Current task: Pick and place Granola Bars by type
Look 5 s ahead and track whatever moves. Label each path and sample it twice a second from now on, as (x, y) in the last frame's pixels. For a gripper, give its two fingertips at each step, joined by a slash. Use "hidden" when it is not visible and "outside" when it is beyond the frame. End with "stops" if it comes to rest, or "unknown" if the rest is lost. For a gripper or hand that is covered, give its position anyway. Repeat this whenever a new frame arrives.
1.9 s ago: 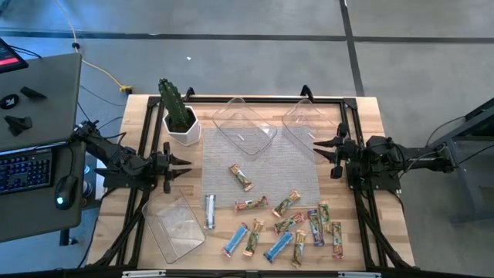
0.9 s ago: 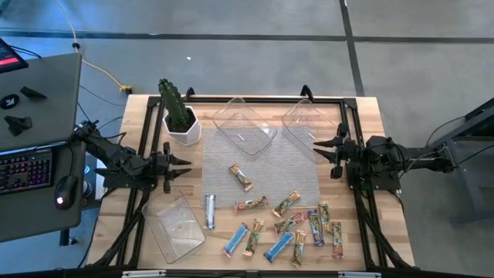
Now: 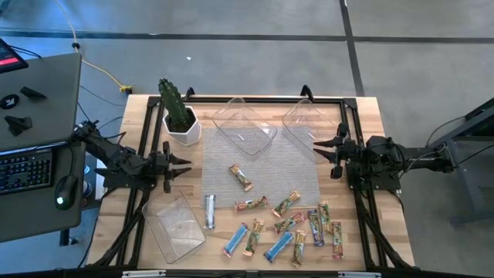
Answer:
robot's left gripper: (192, 163)/(192, 168) (183, 143)/(184, 147) (168, 124)/(169, 128) (173, 116)/(176, 122) (203, 147)/(206, 153) (208, 152)/(210, 159) stops
robot's right gripper: (313, 149)/(313, 145) (313, 149)/(313, 145) (313, 149)/(313, 145) (313, 149)/(313, 145) (313, 149)/(313, 145) (313, 149)/(313, 145) (315, 144)/(316, 140) (322, 125)/(324, 121) (306, 150)/(306, 142) (289, 189)/(283, 178) (288, 206)/(282, 196)

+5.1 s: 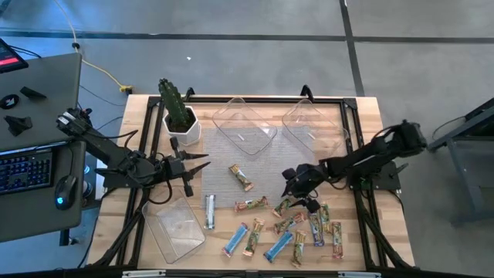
green and yellow granola bar: (286, 204) (283, 204) (281, 201) (294, 149) (306, 123) (315, 130) (313, 135) (306, 136) stops
robot's right gripper: (288, 207)/(282, 198) (285, 207)/(281, 201) (280, 203)/(278, 200) (289, 153)/(290, 148) (307, 120)/(310, 117) (311, 129)/(314, 127) (308, 132)/(312, 128) (300, 124)/(306, 118) (290, 127)/(294, 120) (285, 179)/(283, 170) (291, 210)/(286, 202)

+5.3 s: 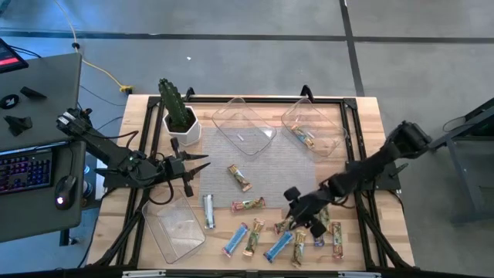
green and red granola bar: (289, 223) (289, 221) (289, 219) (290, 216) (272, 173) (261, 129) (248, 122) (248, 127) (247, 131) stops
robot's left gripper: (209, 157)/(211, 163) (210, 158)/(211, 164) (210, 158)/(211, 164) (210, 158)/(211, 164) (209, 158)/(211, 164) (209, 158)/(211, 164) (208, 154)/(210, 160) (208, 154)/(210, 160) (208, 154)/(210, 161) (210, 159)/(211, 165) (227, 152)/(228, 158)
robot's right gripper: (292, 227)/(287, 220) (294, 227)/(289, 219) (293, 221)/(290, 214) (293, 217)/(292, 215) (271, 168)/(271, 166) (262, 123)/(263, 120) (247, 127)/(247, 125) (248, 131)/(248, 129) (248, 127)/(249, 122) (260, 125)/(261, 119) (295, 132)/(295, 125)

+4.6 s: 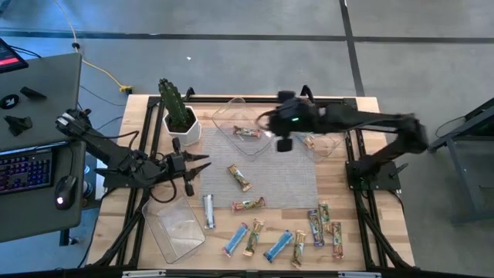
silver and blue granola bar: (208, 212) (208, 212) (208, 212) (208, 212) (208, 212) (208, 212) (210, 212) (216, 212) (218, 211) (192, 208) (168, 206)
robot's left gripper: (210, 156)/(212, 162) (230, 158)/(231, 164) (239, 177)/(239, 182) (226, 176)/(230, 183) (214, 195)/(221, 198) (203, 200)/(211, 204) (205, 202)/(213, 205) (217, 203)/(220, 205) (221, 203)/(223, 204) (195, 188)/(196, 190) (171, 194)/(172, 195)
robot's right gripper: (269, 124)/(269, 117) (298, 137)/(298, 130) (288, 143)/(288, 137) stops

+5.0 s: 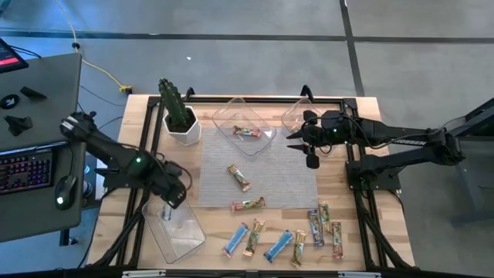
robot's left gripper: (171, 194)/(172, 195) (166, 204)/(168, 206) (170, 204)/(174, 209) (205, 189)/(207, 196) (228, 179)/(229, 186) (246, 191)/(245, 202) (243, 198)/(243, 209) (243, 199)/(243, 207) (245, 179)/(245, 186) (237, 122)/(238, 128) (238, 123)/(238, 129)
robot's right gripper: (287, 146)/(287, 139) (287, 146)/(287, 139) (287, 144)/(287, 137) (285, 142)/(285, 136) (280, 158)/(279, 150) (282, 159)/(281, 150) (283, 162)/(282, 153) (284, 164)/(283, 156) (286, 165)/(285, 157) (290, 166)/(290, 158) (290, 167)/(289, 159)

